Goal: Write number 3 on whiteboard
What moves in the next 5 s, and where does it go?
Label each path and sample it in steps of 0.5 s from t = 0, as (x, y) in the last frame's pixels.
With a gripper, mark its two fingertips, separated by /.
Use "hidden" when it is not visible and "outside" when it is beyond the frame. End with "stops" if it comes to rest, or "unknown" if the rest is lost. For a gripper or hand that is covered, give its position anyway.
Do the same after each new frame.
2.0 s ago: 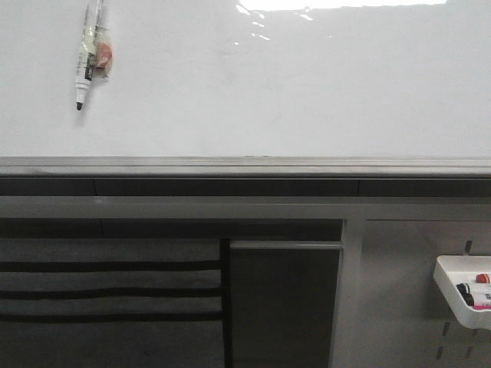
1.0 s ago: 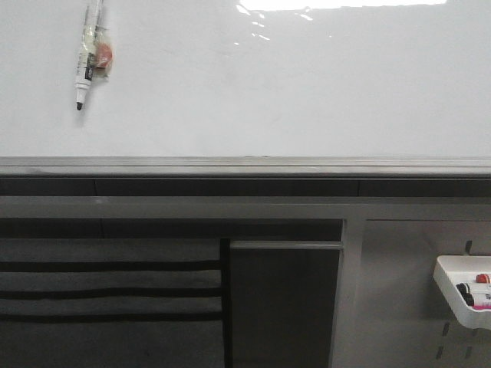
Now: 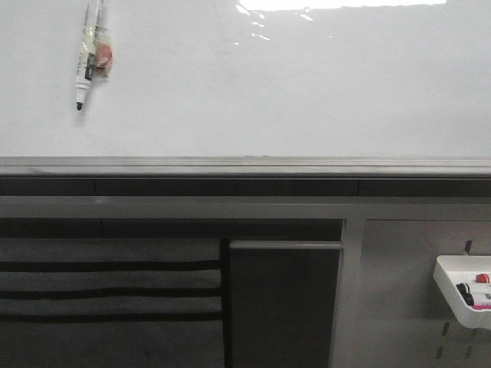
white marker with taped red magnet: (91, 47) (91, 47) (91, 47) (91, 47) (91, 47) (91, 47) (91, 47) (91, 47) (85, 41) (56, 14) (66, 8)
left gripper: outside outside outside outside outside outside (81, 69)/(64, 21) (115, 80)/(114, 49) (88, 77)/(98, 51) (36, 67)/(33, 43) (34, 75)/(38, 46)

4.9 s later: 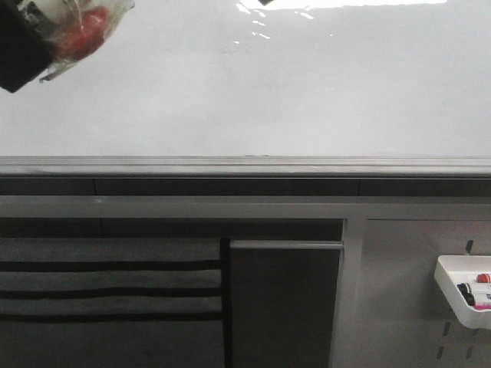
white marker with taped red magnet: (66, 8) (65, 8) (64, 8) (125, 25) (380, 14) (456, 27) (341, 14) (290, 25) (292, 51) (306, 79) (294, 79)
left gripper: (34, 75)/(38, 46) (34, 76)/(38, 47) (34, 76)/(38, 47) (48, 23)/(40, 0) outside outside outside outside outside outside outside
right gripper: (257, 0)/(265, 2) (161, 0)/(178, 1) (120, 0)/(139, 0) (163, 9)/(181, 12) (417, 3)/(431, 5) (489, 11)/(489, 19) (367, 3)/(375, 7) (305, 15)/(320, 18) (300, 40)/(318, 44) (313, 69)/(333, 73) (301, 69)/(321, 73)

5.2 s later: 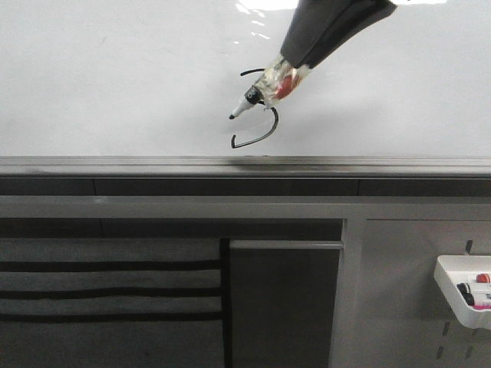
white marker with taped red magnet: (282, 71) (321, 46) (304, 34) (274, 26) (267, 22) (213, 17) (31, 24) (32, 54) (32, 62) (28, 66) (28, 66)
left gripper: outside outside outside (239, 113)/(229, 61) (234, 92)/(226, 59) (189, 79)/(184, 45) (42, 64)/(42, 20) (40, 96)/(52, 58) (43, 104)/(55, 67) outside outside
right gripper: (288, 61)/(308, 64) (346, 33)/(360, 30) (337, 23)/(349, 17) (311, 18)/(322, 9) (310, 15)/(319, 5) (308, 11)/(316, 0) outside outside outside outside outside

